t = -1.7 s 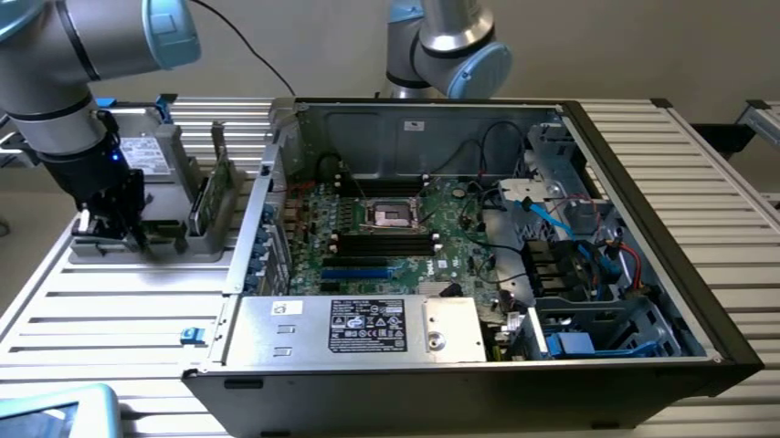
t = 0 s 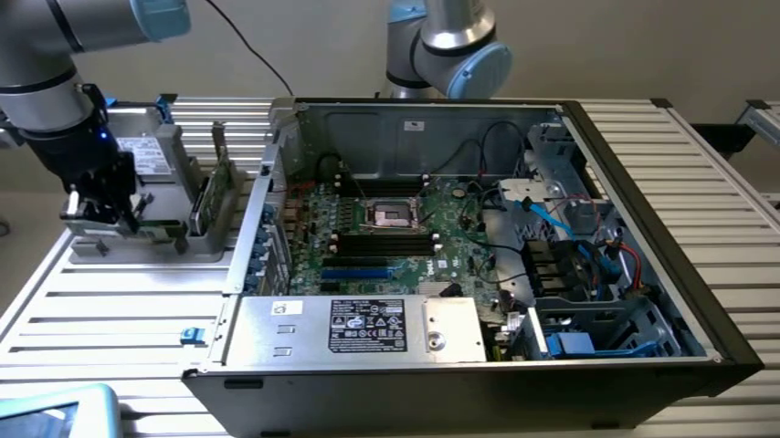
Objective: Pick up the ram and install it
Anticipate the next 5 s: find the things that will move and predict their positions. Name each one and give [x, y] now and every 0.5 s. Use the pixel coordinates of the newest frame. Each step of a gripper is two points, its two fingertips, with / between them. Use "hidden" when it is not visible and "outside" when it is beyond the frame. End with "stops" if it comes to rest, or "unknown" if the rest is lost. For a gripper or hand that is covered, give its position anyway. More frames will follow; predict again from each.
green RAM stick: [117, 231] [115, 228] [112, 224] [109, 216] [105, 208] [100, 199] [94, 189] [89, 179] [90, 171] [94, 163] [101, 154]
gripper: [130, 230]/[129, 232] [129, 227]/[128, 229] [126, 221]/[125, 224] [122, 214]/[121, 216] [121, 208]/[119, 210] [116, 198]/[115, 201] [109, 186]/[108, 188] [106, 177]/[105, 179] [107, 169]/[106, 171] [110, 161]/[108, 163] [117, 154]/[116, 156]

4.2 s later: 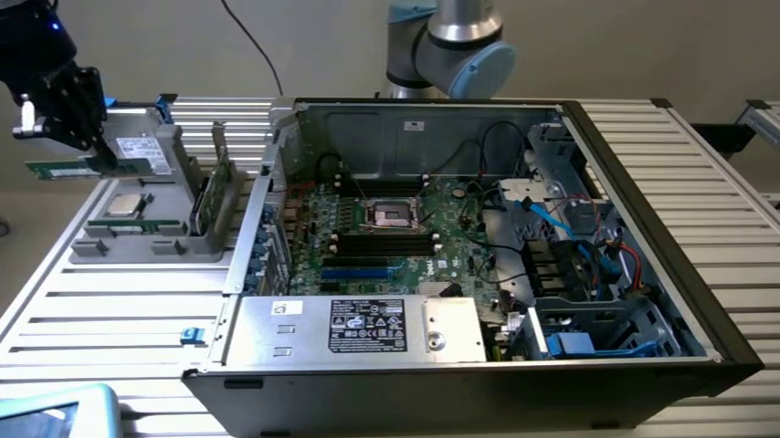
green RAM stick: [90, 168] [97, 159] [104, 151] [111, 142] [118, 133] [135, 128] [154, 124] [173, 120] [192, 116] [213, 116] [236, 117]
gripper: [108, 166]/[106, 168] [112, 158]/[111, 160] [120, 151]/[119, 153] [128, 141]/[126, 143] [137, 130]/[136, 132] [149, 119]/[148, 121] [166, 112]/[165, 114] [187, 110]/[186, 113] [209, 110]/[208, 112] [231, 110]/[231, 112] [253, 110]/[253, 112]

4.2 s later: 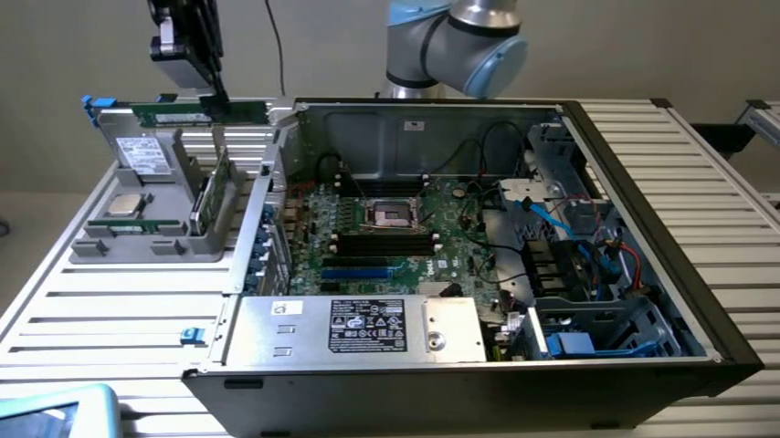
green RAM stick: [200, 114] [223, 116] [245, 118] [268, 120] [291, 122] [310, 124] [326, 126] [343, 128] [359, 131] [368, 131] [371, 129]
gripper: [218, 110]/[217, 112] [240, 110]/[240, 112] [262, 110]/[262, 112] [285, 111]/[285, 113] [308, 116]/[308, 118] [330, 122]/[330, 124] [351, 126]/[351, 128] [369, 127]/[369, 129] [380, 127]/[380, 129] [385, 127]/[386, 129] [388, 126]/[388, 128]

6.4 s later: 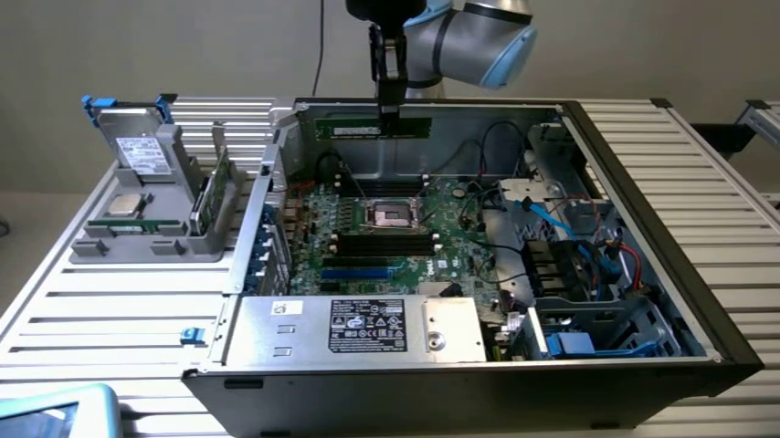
green RAM stick: [373, 128] [373, 130] [373, 133] [374, 135] [374, 138] [376, 142] [379, 146] [381, 151] [384, 156] [386, 161] [386, 168]
gripper: [389, 124]/[389, 126] [389, 124]/[389, 126] [389, 125]/[389, 127] [389, 129]/[389, 131] [389, 133]/[390, 135] [391, 139]/[392, 141] [394, 144]/[395, 146] [396, 147]/[396, 149] [398, 151]/[399, 153] [401, 157]/[401, 159] [401, 164]/[401, 166]

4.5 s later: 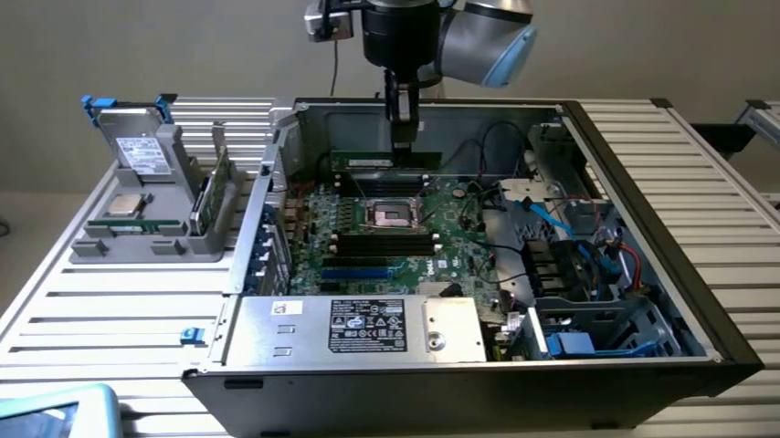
green RAM stick: [386, 161] [386, 168] [386, 173] [386, 178] [385, 182] [385, 186] [385, 191] [385, 195] [385, 200] [385, 205] [386, 210]
gripper: [401, 157]/[401, 159] [401, 164]/[401, 166] [401, 170]/[401, 172] [400, 174]/[401, 176] [399, 178]/[400, 180] [400, 182]/[400, 184] [400, 188]/[400, 190] [399, 192]/[399, 194] [399, 196]/[399, 198] [399, 201]/[399, 203] [399, 207]/[399, 209]

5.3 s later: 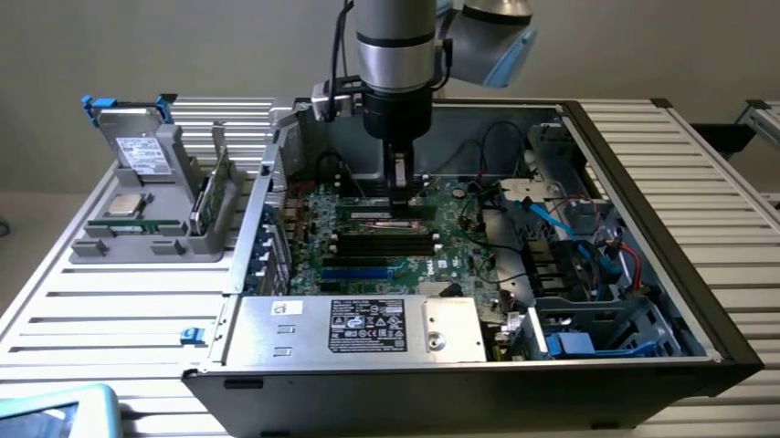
green RAM stick: [386, 213] [385, 216] [385, 218] [385, 220] [385, 223] [385, 225] [385, 227] [385, 230] stops
gripper: [399, 211]/[399, 213] [398, 214]/[398, 216] [398, 214]/[398, 216] [398, 217]/[399, 219] [398, 221]/[399, 223] [398, 224]/[399, 226] [398, 224]/[399, 226] [398, 227]/[399, 229] stops

